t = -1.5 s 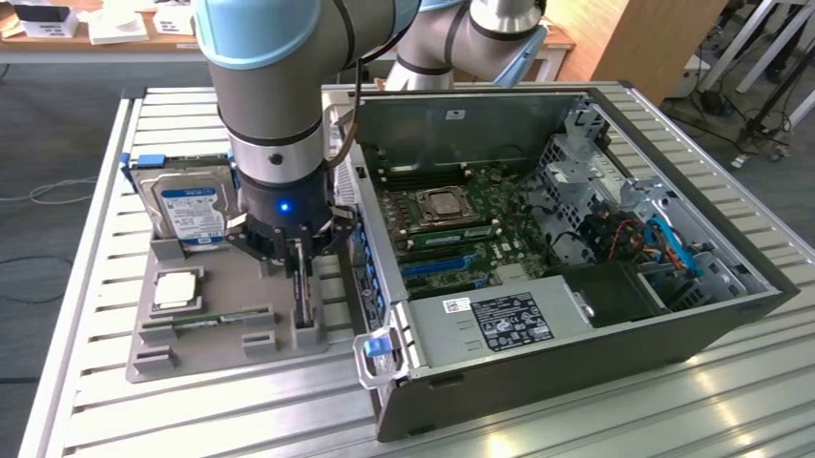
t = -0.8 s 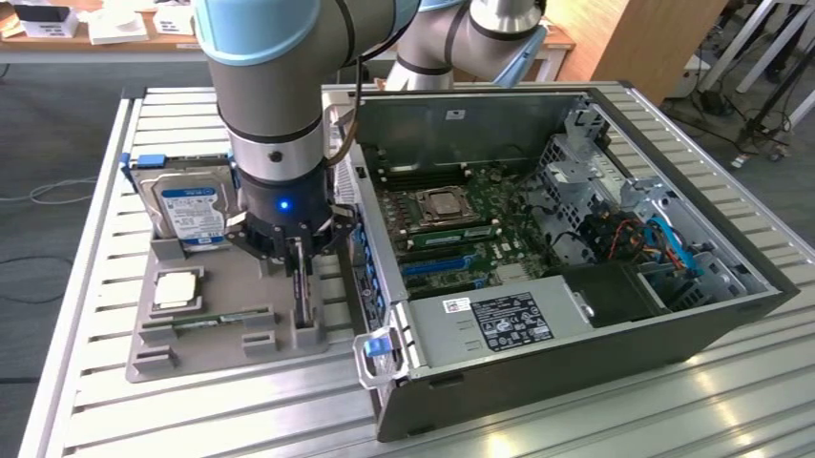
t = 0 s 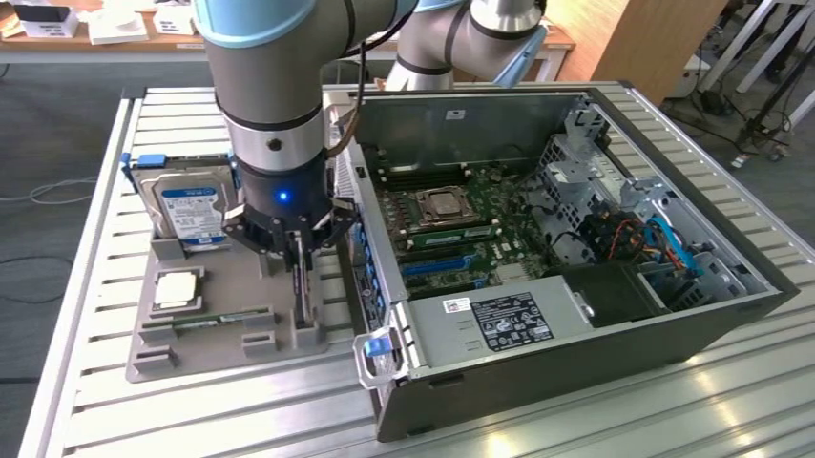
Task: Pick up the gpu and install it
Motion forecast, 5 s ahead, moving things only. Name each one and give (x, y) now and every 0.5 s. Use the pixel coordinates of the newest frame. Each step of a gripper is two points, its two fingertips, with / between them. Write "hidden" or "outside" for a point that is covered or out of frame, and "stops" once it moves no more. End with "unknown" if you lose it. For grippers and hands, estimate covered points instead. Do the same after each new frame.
graphics card: (301, 275) (300, 269) (299, 263) (297, 256) (296, 246) (295, 234) (294, 219) (293, 207) (291, 194) (289, 178) (288, 162)
black two-finger gripper: (289, 271)/(311, 270) (288, 265)/(310, 264) (287, 259)/(310, 258) (286, 252)/(309, 251) (285, 242)/(309, 241) (283, 230)/(308, 229) (281, 215)/(307, 214) (280, 204)/(307, 202) (278, 191)/(306, 190) (277, 176)/(305, 174) (275, 159)/(304, 158)

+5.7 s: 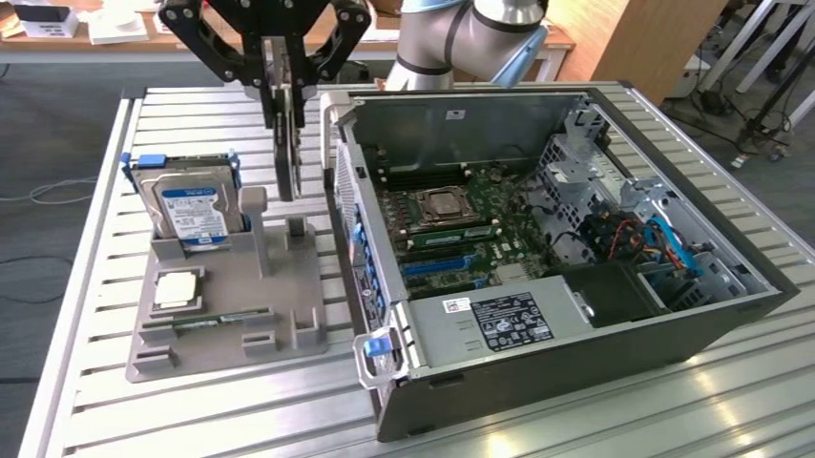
graphics card: (284, 125) (284, 121) (284, 119) (285, 118) (286, 118) (287, 118) (290, 118) (295, 118) (302, 118) (312, 118) (322, 117)
black two-finger gripper: (271, 127)/(302, 126) (270, 124)/(302, 122) (270, 122)/(302, 121) (271, 122)/(303, 121) (272, 122)/(304, 121) (273, 122)/(305, 121) (276, 122)/(308, 121) (281, 122)/(313, 121) (288, 121)/(319, 121) (298, 121)/(328, 120) (308, 121)/(337, 120)

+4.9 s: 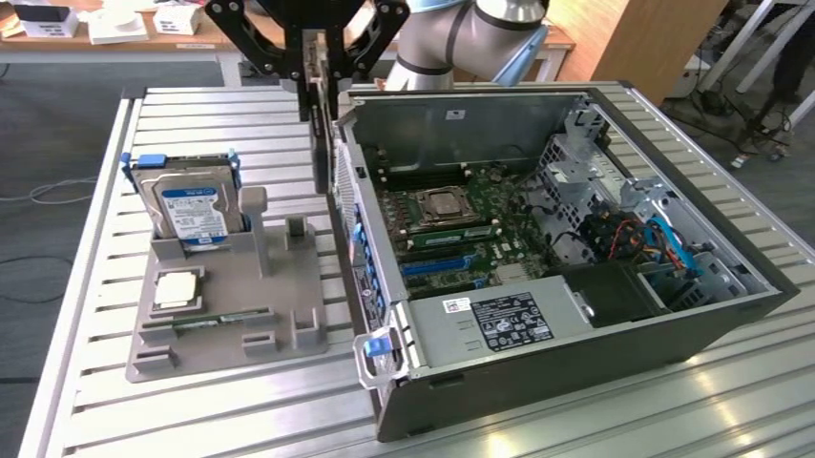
graphics card: (320, 117) (331, 116) (342, 116) (353, 115) (364, 114) (374, 114) (384, 114) (394, 113) (404, 112) (413, 112) (422, 112)
black two-finger gripper: (306, 121)/(335, 120) (317, 120)/(345, 119) (328, 120)/(356, 119) (339, 119)/(366, 119) (350, 118)/(377, 118) (361, 118)/(387, 118) (371, 118)/(397, 117) (381, 117)/(407, 116) (392, 117)/(416, 115) (402, 117)/(426, 114) (412, 117)/(435, 113)

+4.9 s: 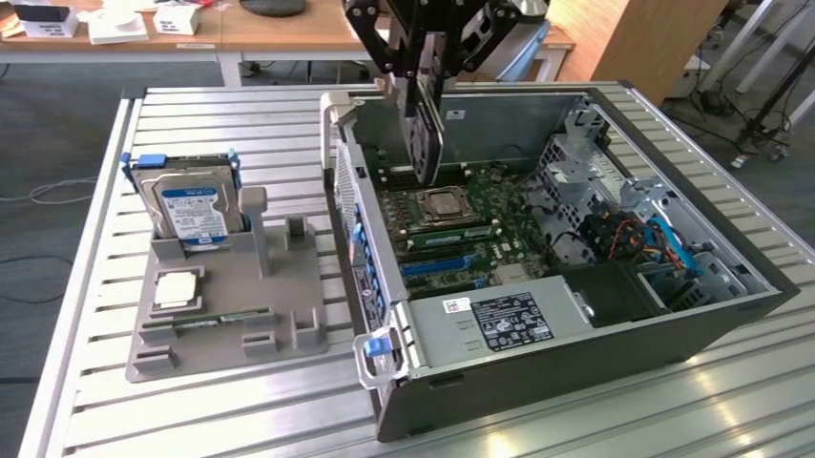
graphics card: (420, 112) (428, 111) (435, 111) (441, 111) (444, 111) (447, 111) (448, 111) (449, 111) stops
black two-finger gripper: (410, 117)/(433, 113) (418, 116)/(441, 112) (425, 116)/(448, 112) (430, 116)/(453, 112) (434, 116)/(457, 112) (436, 116)/(459, 112) (438, 116)/(461, 112) (439, 116)/(462, 112) stops

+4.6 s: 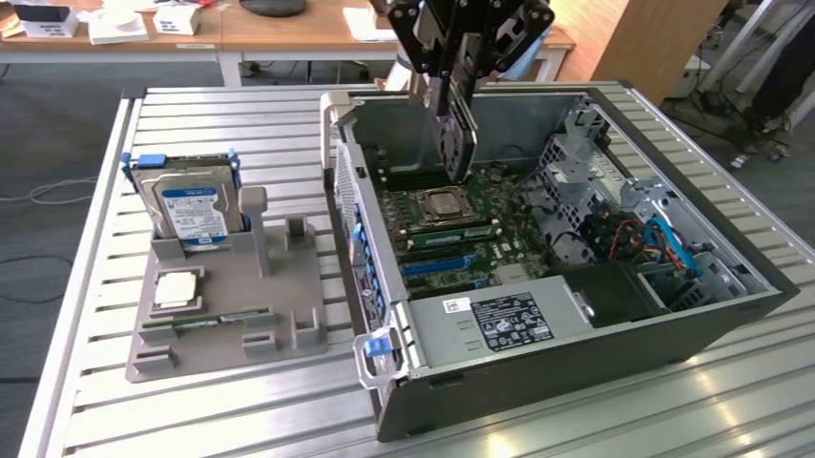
graphics card: (452, 111) (455, 111) (459, 111) (462, 111) (465, 110) (468, 109) (471, 109) (474, 109) stops
black two-finger gripper: (442, 116)/(465, 112) (446, 116)/(468, 112) (450, 116)/(472, 112) (453, 116)/(475, 112) (456, 116)/(478, 112) (459, 115)/(481, 111) (462, 114)/(484, 111) (465, 114)/(487, 111) stops

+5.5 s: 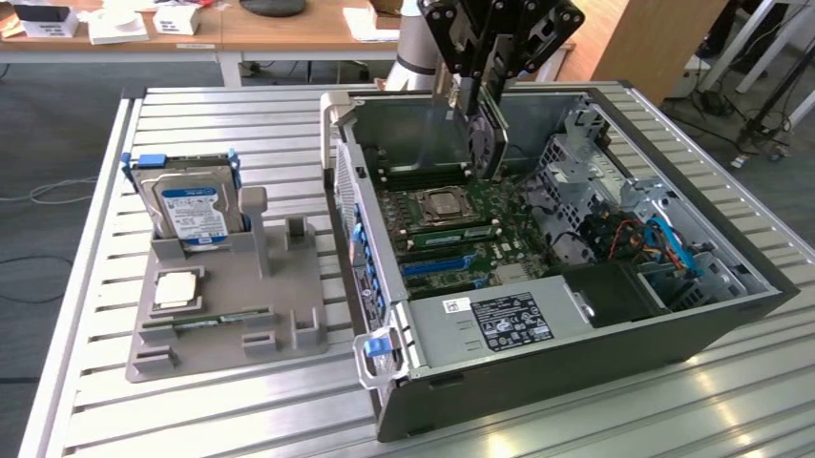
graphics card: (479, 109) (482, 109) (487, 110) (495, 111) (502, 111) (509, 111) stops
black two-finger gripper: (470, 114)/(492, 111) (474, 114)/(495, 111) (480, 115)/(500, 111) (489, 116)/(509, 112) (496, 116)/(516, 112) (503, 117)/(523, 113) stops

